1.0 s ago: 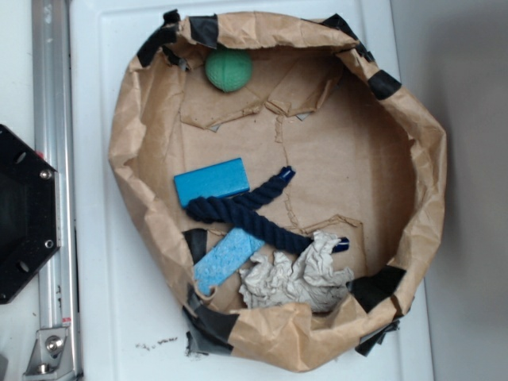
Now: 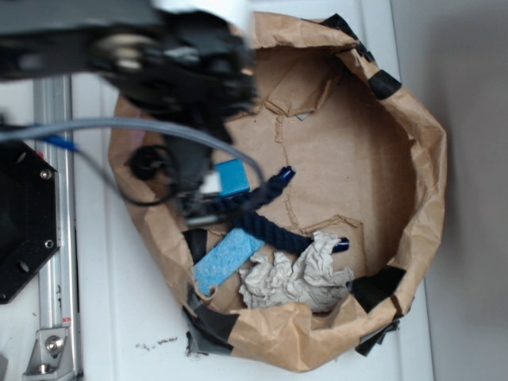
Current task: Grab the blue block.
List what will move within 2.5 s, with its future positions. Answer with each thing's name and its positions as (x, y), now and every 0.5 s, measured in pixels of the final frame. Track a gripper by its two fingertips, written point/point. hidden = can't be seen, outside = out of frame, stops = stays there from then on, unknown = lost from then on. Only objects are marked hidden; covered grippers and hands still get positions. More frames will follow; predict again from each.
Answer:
blue block: (211, 183) (212, 181) (212, 176) (211, 171) stops
navy rope: (256, 214) (256, 213) (265, 209) (281, 204) (294, 199) (305, 195)
crumpled white paper: (296, 278) (296, 278) (301, 276) (306, 275) stops
robot's right gripper: (195, 94)/(202, 182) (188, 148)/(189, 223) (199, 145)/(199, 213) (211, 155)/(211, 221) (222, 156)/(222, 222) (238, 147)/(242, 197)

